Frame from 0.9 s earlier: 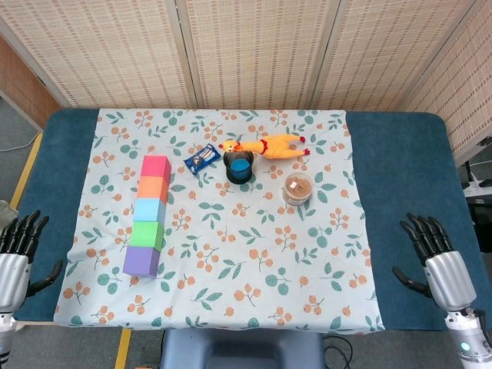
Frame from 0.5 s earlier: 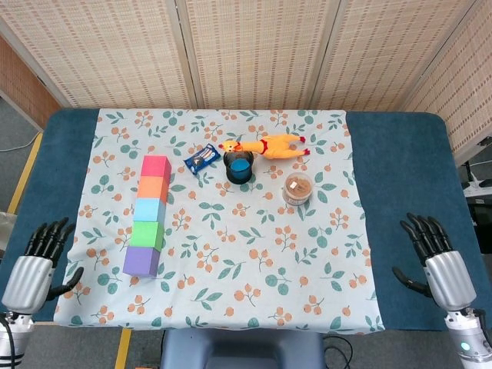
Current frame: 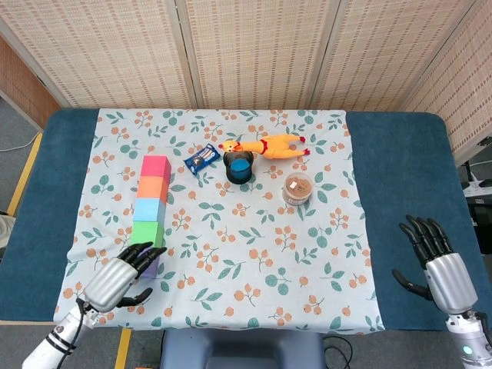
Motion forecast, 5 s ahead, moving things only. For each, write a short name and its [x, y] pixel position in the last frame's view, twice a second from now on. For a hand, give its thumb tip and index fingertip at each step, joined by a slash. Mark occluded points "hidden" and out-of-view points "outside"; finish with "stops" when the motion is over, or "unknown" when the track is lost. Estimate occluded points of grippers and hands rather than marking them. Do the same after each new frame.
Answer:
purple cube: [141, 261] [141, 261] [137, 260] [118, 258] [103, 265] [88, 278] [81, 283] stops
green cube: [147, 236] [147, 236] [143, 235] [125, 232] [121, 234] [121, 234] [121, 234] [129, 233] [147, 239] [152, 236] [152, 235]
light blue cube: [150, 212] [150, 212] [147, 211] [133, 209] [126, 210] [126, 210] [126, 210] [129, 208] stops
left robot hand: [151, 289]/[166, 248] [178, 304]/[198, 266] [163, 301]/[180, 262] [130, 293]/[140, 252] [109, 289]/[115, 247] [107, 264]/[108, 221] [102, 250]/[100, 209] [114, 248]/[114, 209] [140, 260]/[146, 220] [147, 252]/[153, 210] [150, 225]/[153, 185]

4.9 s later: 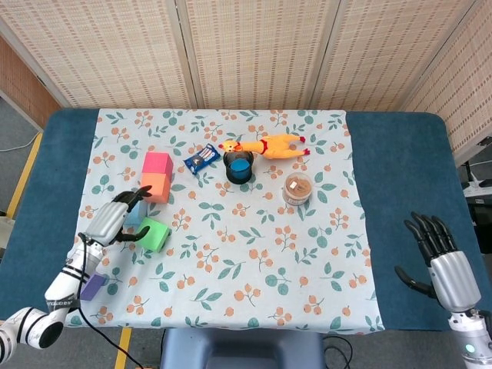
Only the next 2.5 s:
orange cube: [155, 188] [155, 188] [159, 187] [171, 193] [182, 206] [177, 211]
left robot hand: [148, 228]/[151, 187] [156, 215]/[159, 178] [156, 209]/[156, 174] [171, 222]/[175, 186] [181, 246]/[192, 206] [164, 244]/[173, 201]

